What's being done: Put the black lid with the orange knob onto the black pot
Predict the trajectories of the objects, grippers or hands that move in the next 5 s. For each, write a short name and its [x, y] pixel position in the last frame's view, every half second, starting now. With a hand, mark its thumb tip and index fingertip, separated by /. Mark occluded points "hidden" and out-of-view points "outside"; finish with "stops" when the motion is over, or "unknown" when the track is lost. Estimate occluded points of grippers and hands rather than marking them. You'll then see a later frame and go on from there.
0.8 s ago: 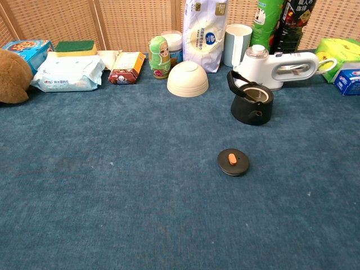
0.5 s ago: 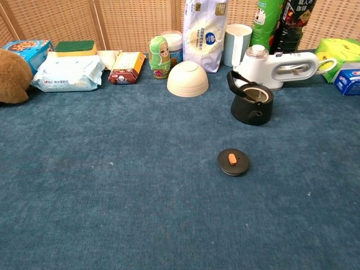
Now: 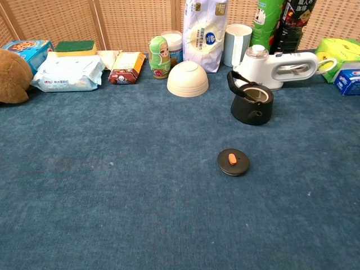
black lid with orange knob: [233, 162] [233, 162] [233, 162] [233, 162] [233, 162] [233, 162] [233, 162] [232, 163] [230, 155] [240, 114] [264, 74]
five-fingered robot hand: outside outside [311, 175]/[267, 120] [283, 183]/[242, 132] [266, 186]/[232, 140] [260, 181]/[233, 143] [251, 181]/[227, 145] [244, 178]/[225, 145] [240, 170]/[225, 141] [250, 130]/[236, 100] [272, 87]/[262, 62]

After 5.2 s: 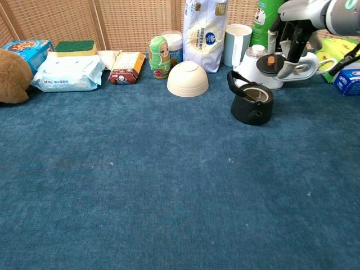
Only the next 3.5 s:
black lid with orange knob: [272, 65] [259, 77] [255, 82] [252, 86] [255, 92] stops
five-fingered robot hand: [279, 76]/[271, 53] [265, 89]/[259, 68] [261, 93]/[255, 72] [258, 97]/[252, 76] [261, 99]/[254, 78] [272, 92]/[259, 64] [289, 79]/[272, 49] outside

